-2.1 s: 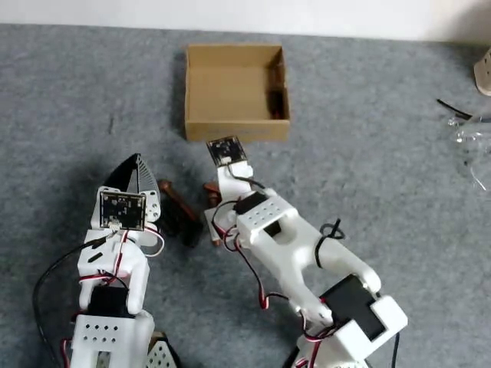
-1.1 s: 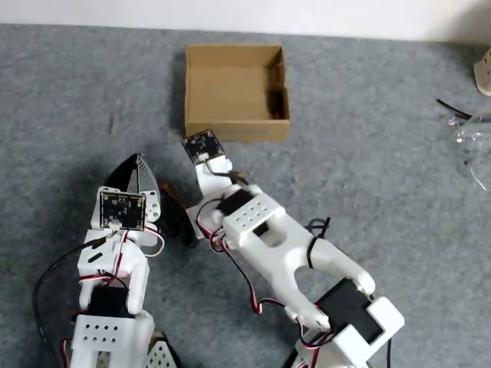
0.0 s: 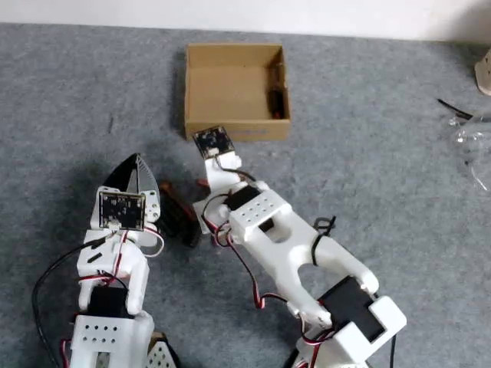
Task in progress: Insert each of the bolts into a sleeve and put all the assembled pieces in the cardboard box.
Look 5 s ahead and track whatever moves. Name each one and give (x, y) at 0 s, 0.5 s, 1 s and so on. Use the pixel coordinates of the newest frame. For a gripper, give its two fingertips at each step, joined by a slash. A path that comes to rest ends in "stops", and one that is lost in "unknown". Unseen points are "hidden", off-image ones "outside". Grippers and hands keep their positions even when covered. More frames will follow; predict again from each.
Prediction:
right gripper: (219, 214)/(236, 207) (220, 214)/(236, 207) (223, 216)/(239, 209) (223, 217)/(240, 210) (220, 218)/(237, 211) (217, 220)/(234, 213) (216, 222)/(232, 214) (216, 222)/(232, 214) (215, 223)/(231, 215) (215, 224)/(231, 216) (229, 216)/(244, 208)

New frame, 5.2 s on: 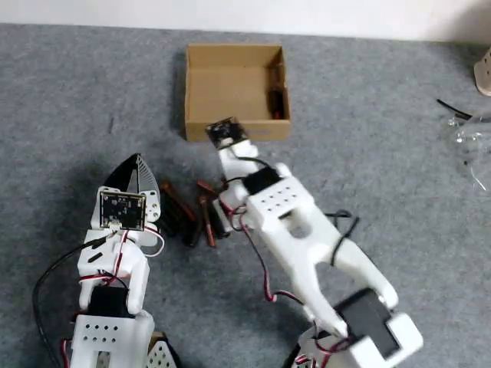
black sleeve: (219, 225) (219, 225) hidden hidden hidden hidden hidden hidden hidden hidden (274, 209)
left gripper: (137, 154)/(140, 155) (137, 154)/(140, 155) (137, 154)/(140, 155) (137, 154)/(140, 155) (137, 154)/(140, 155) (137, 154)/(140, 155) (137, 154)/(140, 155) (137, 154)/(140, 155) (137, 156)/(141, 157) (139, 161)/(143, 161) (141, 166)/(145, 166)
right gripper: (234, 212)/(249, 205) (235, 214)/(250, 206) (219, 225)/(234, 215) (213, 224)/(228, 214) (212, 226)/(228, 215) (213, 228)/(229, 217) (213, 228)/(229, 219) (216, 224)/(229, 218) (233, 216)/(248, 210) (257, 209)/(272, 204) (267, 214)/(282, 209)

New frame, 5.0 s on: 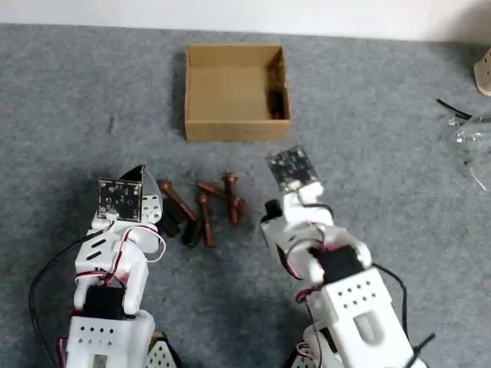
black sleeve: (274, 209) (282, 205) stops
copper bolt: (178, 201) (178, 201) (178, 201) (178, 201) (178, 201) (178, 201) (178, 201) (178, 201) (166, 195) (142, 171) (115, 172)
black sleeve: (174, 212) (174, 212) (174, 212) (174, 212) (174, 212) (174, 212) (171, 214) (171, 214) (165, 217) stops
black sleeve: (168, 224) (168, 224) (168, 224) (168, 224) (168, 224) (168, 224) (165, 226) (162, 228) (158, 231) stops
left gripper: (141, 166)/(145, 166) (143, 170)/(148, 170) (148, 180)/(157, 178) (153, 189)/(166, 186) (157, 201)/(176, 192) (163, 205)/(180, 195) (166, 207)/(183, 195) (169, 202)/(181, 193) (159, 192)/(169, 186) (135, 167)/(145, 162) (109, 165)/(120, 161)

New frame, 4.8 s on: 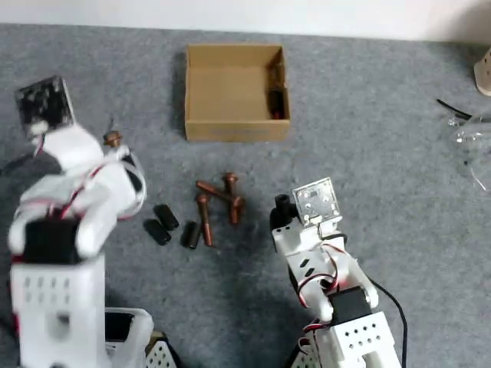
black sleeve: (283, 205) (283, 205) (288, 204) (299, 201) (281, 197) (239, 207) (231, 212) (232, 216) (231, 218) (233, 217) (235, 214)
copper bolt: (120, 156) (108, 196) (105, 224) (118, 231) (121, 192) (156, 163) (177, 167) (197, 178) (213, 187) (223, 196) (232, 205)
left gripper: (113, 149)/(124, 146) (103, 189)/(114, 184) (101, 217)/(113, 212) (113, 225)/(124, 221) (113, 184)/(125, 180) (147, 154)/(160, 148) (167, 159)/(181, 154) (185, 171)/(199, 166) (202, 179)/(215, 175) (212, 188)/(226, 185) (222, 197)/(236, 195)
right gripper: (275, 210)/(292, 205) (275, 210)/(292, 205) (279, 209)/(296, 204) (290, 205)/(308, 201) (272, 200)/(289, 194) (231, 209)/(247, 199) (223, 215)/(238, 203) (223, 218)/(238, 206) (223, 219)/(237, 207) (224, 219)/(239, 207) (226, 218)/(241, 205)

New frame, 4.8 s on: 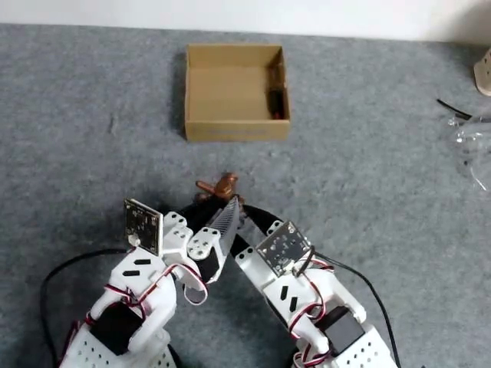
black sleeve: (235, 214) (235, 214) (235, 215) (235, 216) (236, 216) (240, 217) (243, 216) (251, 211) (266, 191) (267, 129) hidden
copper bolt: (232, 205) (232, 205) (233, 209) (234, 213) (235, 215) (239, 215) (243, 215) (251, 209) (266, 190) (268, 128) (272, 89)
left gripper: (222, 197)/(236, 195) (222, 197)/(236, 195) (220, 197)/(238, 197) (218, 197)/(240, 198) (208, 193)/(232, 195) (172, 173)/(186, 175) (142, 157)/(146, 159) (137, 159)/(141, 160) (143, 158)/(146, 158) stops
right gripper: (226, 218)/(241, 205) (226, 218)/(241, 205) (226, 218)/(241, 206) (226, 218)/(242, 206) (227, 218)/(243, 206) (230, 216)/(246, 205) (233, 214)/(249, 203) (241, 208)/(256, 199) (257, 189)/(272, 181) (259, 131)/(275, 125) (263, 92)/(280, 87)

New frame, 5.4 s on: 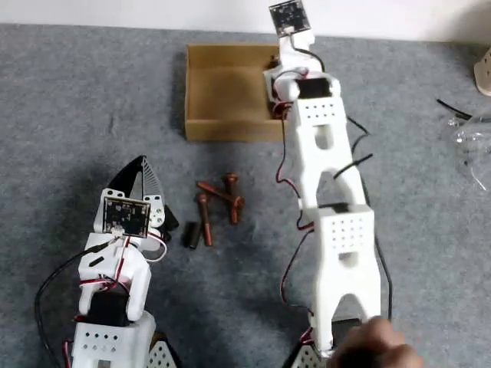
copper bolt: (276, 73) (271, 84) (266, 95) (262, 103) (262, 103) (262, 103) hidden hidden (262, 103) stops
right gripper: (269, 74)/(285, 71) (264, 83)/(282, 80) (259, 92)/(279, 89) (260, 94)/(279, 90) (279, 61)/(293, 58) (289, 42)/(297, 39) (276, 99)/(283, 95) (263, 155)/(270, 152) (254, 189)/(260, 185) (251, 210)/(257, 207) (252, 228)/(258, 225)

